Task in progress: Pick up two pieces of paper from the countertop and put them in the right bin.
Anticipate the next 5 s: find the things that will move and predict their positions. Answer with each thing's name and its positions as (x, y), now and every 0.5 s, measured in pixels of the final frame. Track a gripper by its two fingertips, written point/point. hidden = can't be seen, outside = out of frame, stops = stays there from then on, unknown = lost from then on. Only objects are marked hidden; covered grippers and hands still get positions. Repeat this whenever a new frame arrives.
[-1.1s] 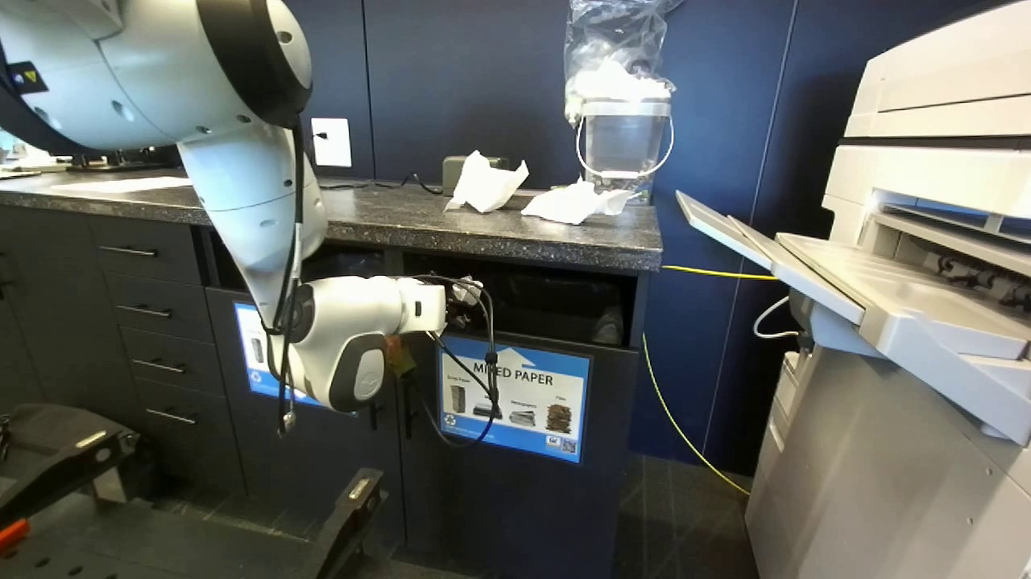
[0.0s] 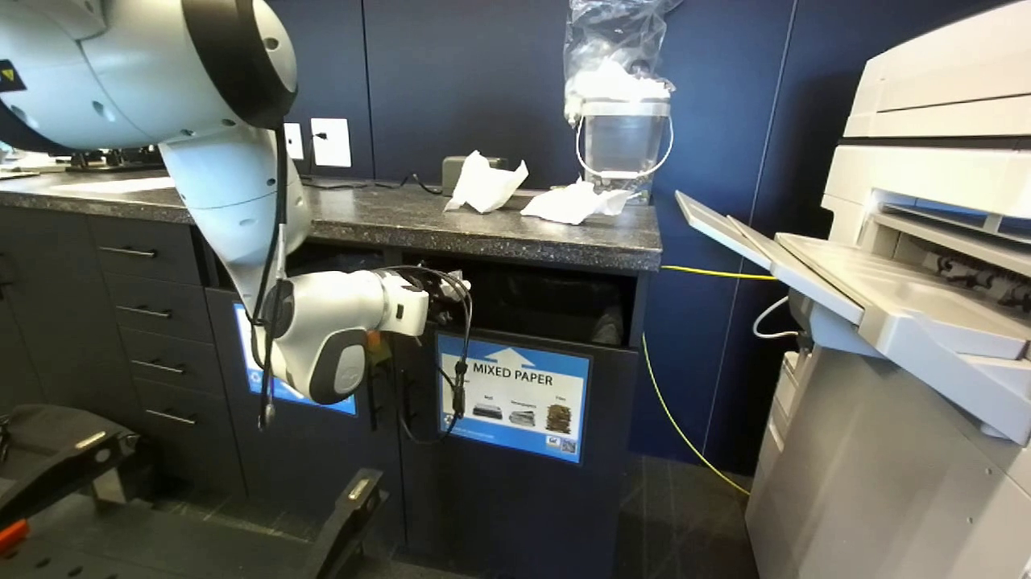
gripper: (464, 289)/(464, 289) (464, 302)/(462, 297) (467, 312)/(454, 289) (464, 311)/(439, 280) (469, 313)/(440, 287) (471, 316)/(435, 304) (481, 320)/(444, 315) (492, 324)/(452, 321) (487, 308)/(446, 308) (497, 293)/(447, 298) (498, 235)/(435, 249)

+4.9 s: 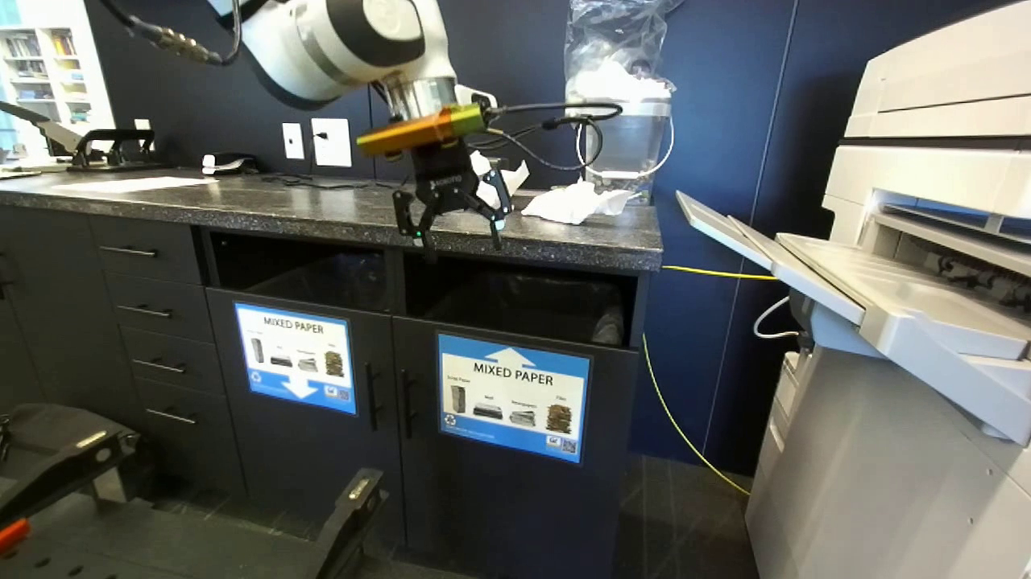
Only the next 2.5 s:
gripper: (498, 247)/(437, 261) (500, 135)/(429, 150) outside outside outside outside

